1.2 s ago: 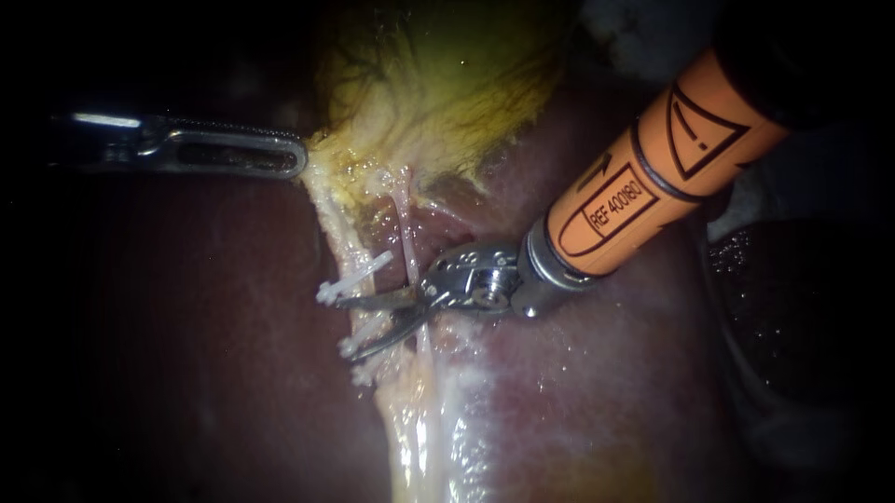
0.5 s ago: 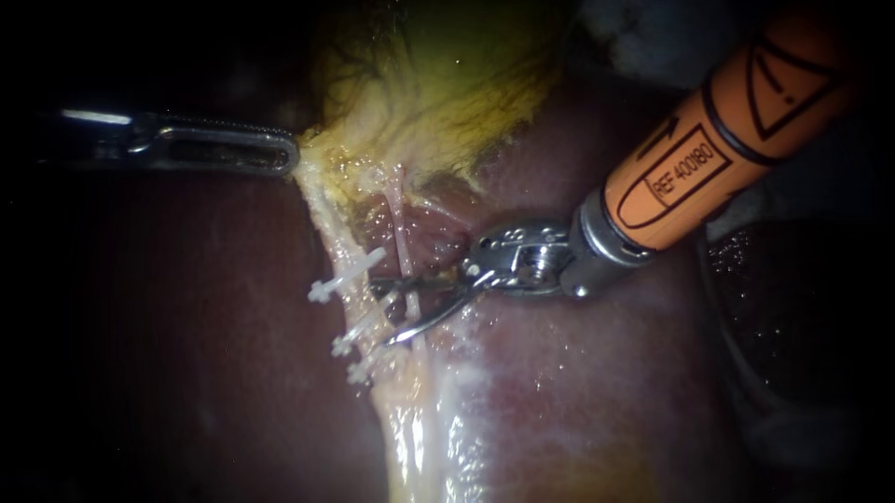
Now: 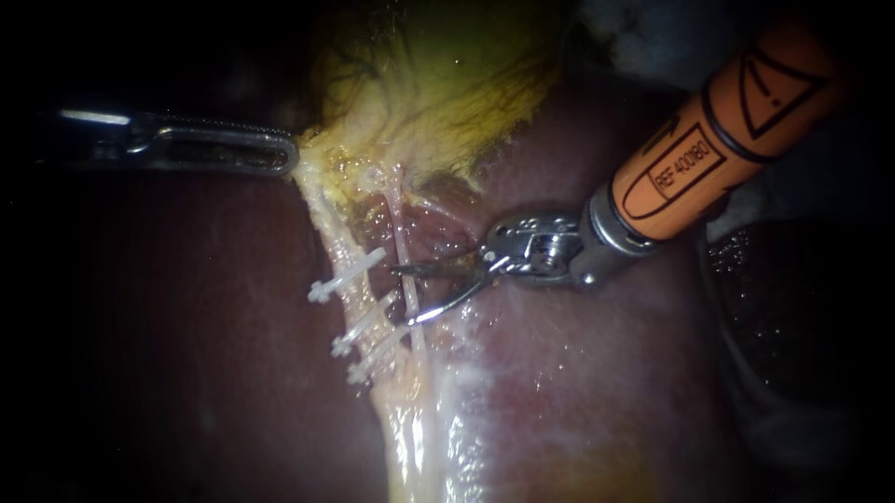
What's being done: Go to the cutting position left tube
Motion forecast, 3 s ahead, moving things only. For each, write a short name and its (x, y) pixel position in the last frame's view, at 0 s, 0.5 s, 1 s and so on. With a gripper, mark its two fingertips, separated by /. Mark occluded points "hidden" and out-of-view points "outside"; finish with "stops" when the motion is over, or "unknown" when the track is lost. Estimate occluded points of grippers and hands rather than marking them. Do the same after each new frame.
right gripper: (390, 270)/(406, 324) (383, 257)/(401, 306) (368, 270)/(383, 303) (352, 286)/(353, 320) (326, 299)/(333, 336) (294, 312)/(319, 352) (257, 303)/(302, 356)

